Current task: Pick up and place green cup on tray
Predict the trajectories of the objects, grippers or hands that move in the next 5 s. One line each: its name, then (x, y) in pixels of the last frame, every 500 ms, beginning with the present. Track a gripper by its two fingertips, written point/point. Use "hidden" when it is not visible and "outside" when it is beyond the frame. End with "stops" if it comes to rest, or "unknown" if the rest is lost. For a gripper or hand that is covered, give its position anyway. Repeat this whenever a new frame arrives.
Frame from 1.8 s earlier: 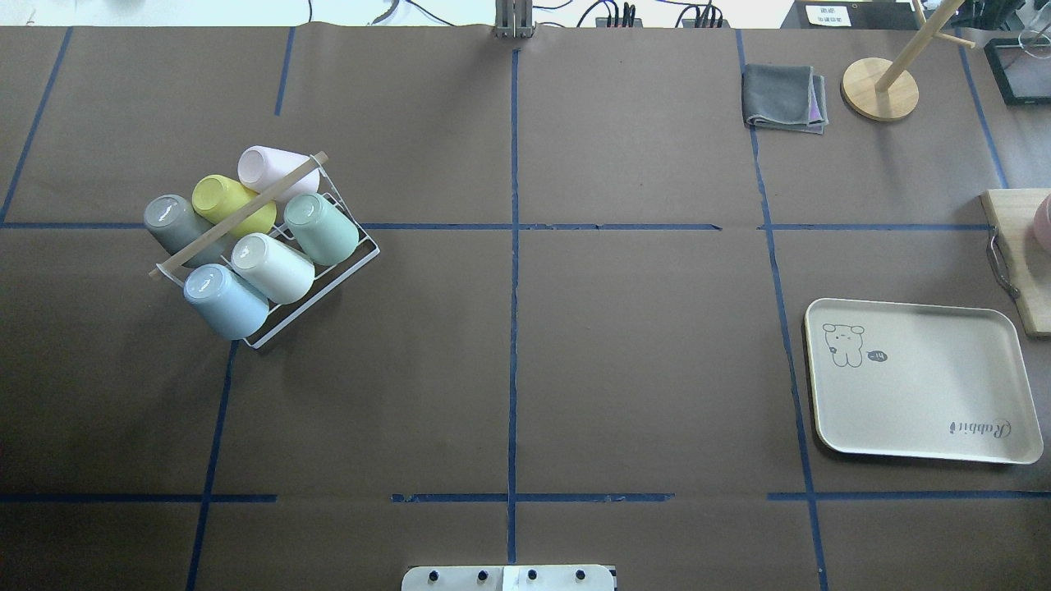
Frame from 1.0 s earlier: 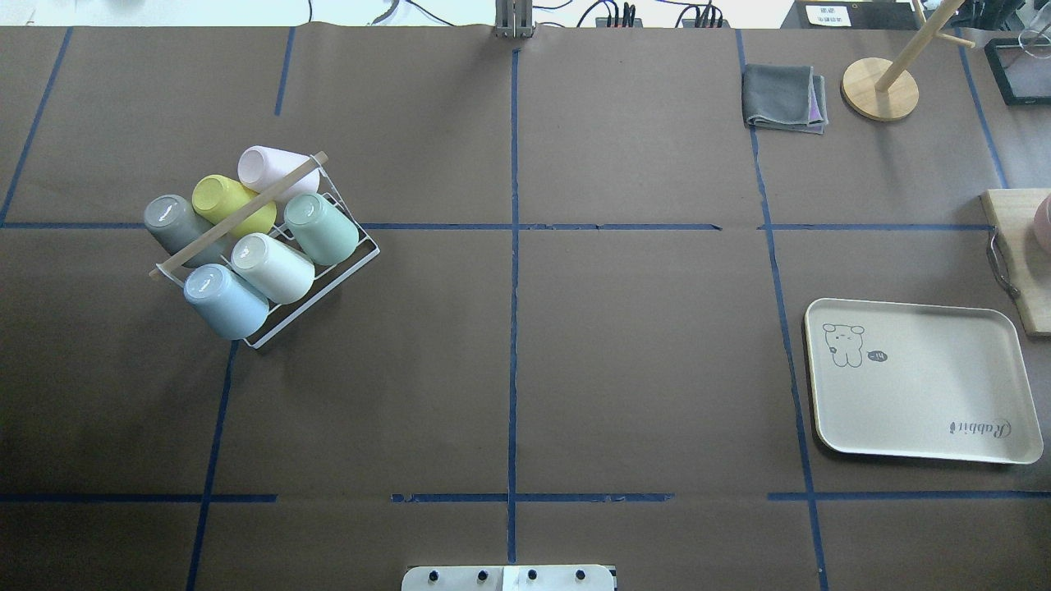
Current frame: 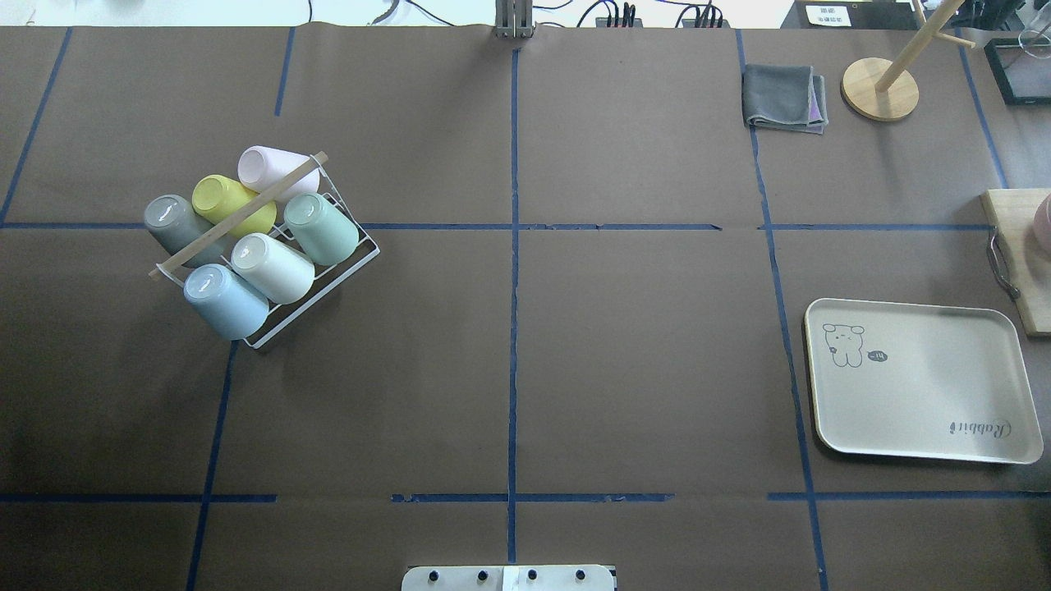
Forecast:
cream rabbit tray: (921, 379) (921, 379) (921, 379) (921, 379) (915, 379) (884, 369) (787, 339) (655, 325) (541, 330) (513, 341) (511, 346)
robot's right gripper: outside (1018, 347)/outside (997, 367)/(1047, 373) (998, 378)/(1037, 382) (1014, 383)/(1023, 384) (994, 365)/(996, 365) (904, 324)/(906, 324) (757, 308)/(760, 308) (638, 325)/(640, 326) (621, 337)/(624, 337) (614, 333)/(645, 336)

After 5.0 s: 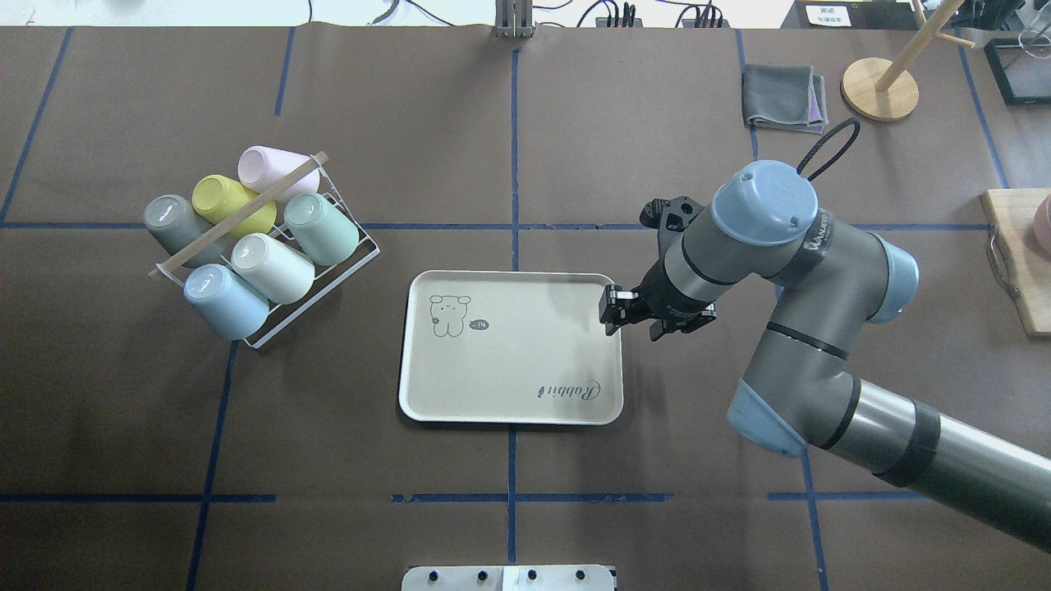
robot's left gripper: outside outside/(25, 226) (131, 151)/(171, 201) (264, 180)/(300, 245) (347, 209)/(352, 281) (377, 202)/(350, 263) (394, 204)/(352, 256) (370, 211)/(323, 257) (363, 211)/(313, 254) stops
robot's right gripper: (616, 329)/(652, 333) (702, 276)/(761, 288) (766, 260)/(823, 268) (818, 255)/(876, 261) (847, 264)/(905, 269) (869, 283)/(928, 289) (877, 293)/(936, 300) (879, 298)/(938, 305) (886, 303)/(944, 311) (889, 302)/(948, 311) (897, 301)/(955, 311)

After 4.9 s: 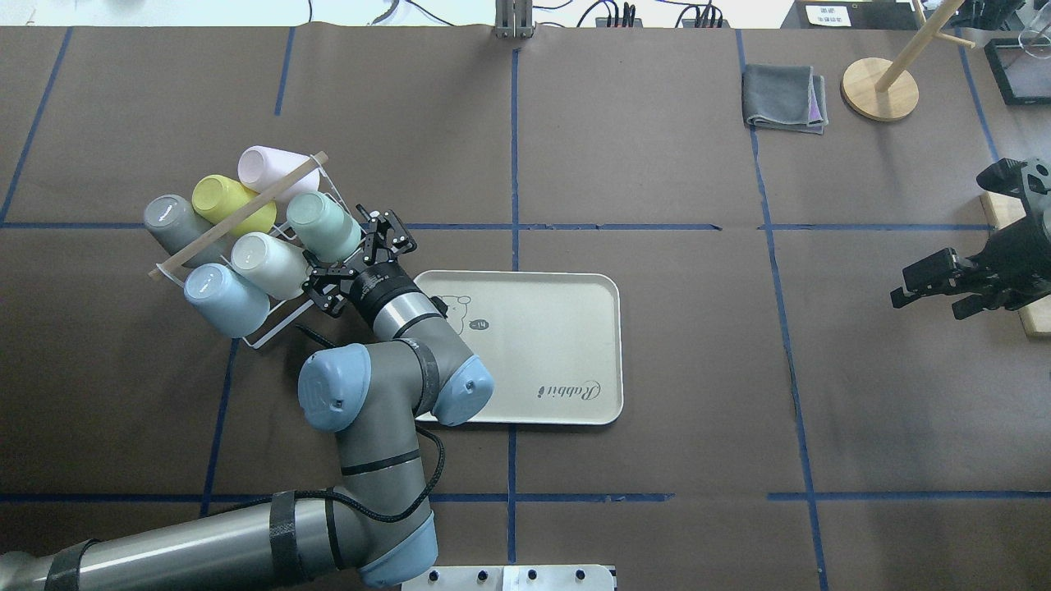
green cup: (325, 227) (324, 226) (322, 225) (312, 216) (292, 206) (281, 197) (315, 202) (392, 227) (425, 252) (458, 277) (487, 298)
robot's left gripper: (359, 211)/(311, 252) (350, 210)/(302, 250) (347, 210)/(301, 248) (339, 202)/(301, 235) (313, 188)/(274, 224) (314, 169)/(276, 210) (334, 177)/(329, 233) (407, 198)/(446, 239) (468, 210)/(514, 231) (476, 252)/(519, 269) (468, 286)/(511, 302)
robot's right gripper: (896, 301)/(954, 311) (901, 301)/(959, 312) (904, 300)/(961, 313) (906, 298)/(963, 311) (905, 298)/(962, 310) (905, 297)/(962, 310) (906, 297)/(963, 309) (906, 293)/(963, 305) (912, 284)/(969, 296) stops

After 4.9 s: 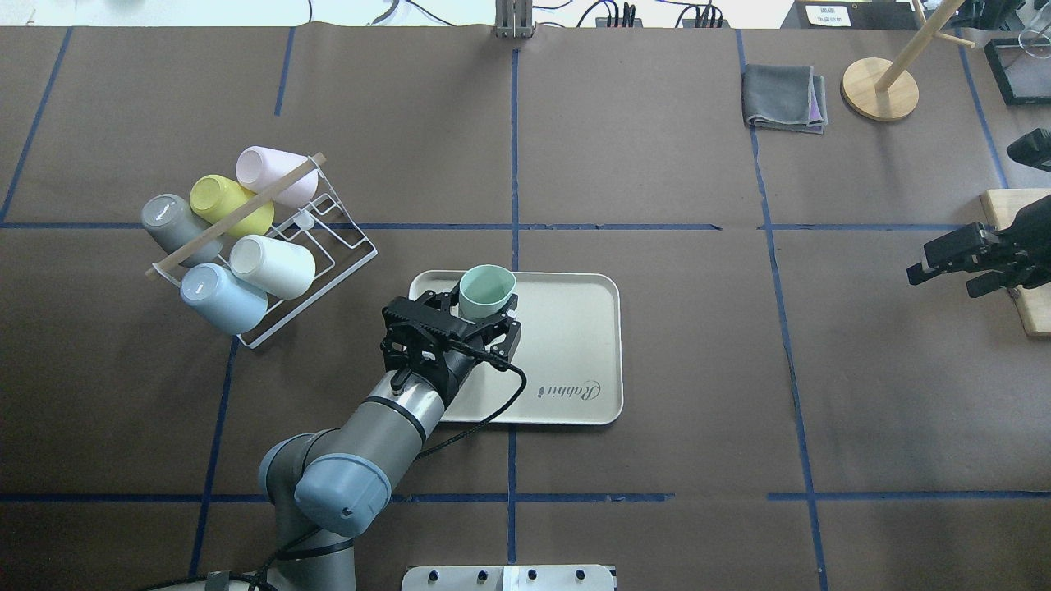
green cup: (484, 297) (496, 302) (508, 308) (520, 313) stops
robot's left gripper: (470, 281)/(514, 297) (474, 300)/(517, 316) (490, 300)/(534, 316) (501, 302)/(548, 319) (502, 303)/(553, 321) (500, 303)/(553, 323) (504, 289)/(565, 315) (492, 227)/(558, 259) (423, 128)/(489, 161) (272, 67)/(338, 97) (44, 102)/(109, 123)
robot's right gripper: (912, 278)/(968, 289) (912, 277)/(968, 289) (912, 278)/(969, 289) (914, 279)/(970, 290) (914, 279)/(970, 290) (914, 279)/(970, 290) (915, 280)/(971, 292) (928, 269)/(985, 281) (969, 249)/(1030, 260) (982, 251)/(1045, 262) (993, 252)/outside

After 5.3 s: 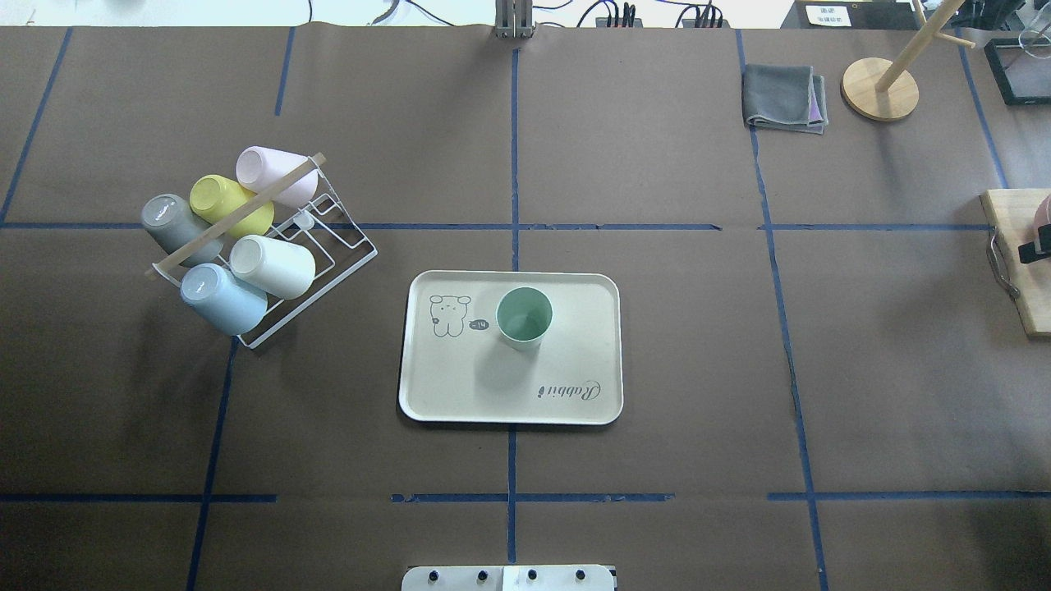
robot's right gripper: (1027, 255)/outside outside outside stops

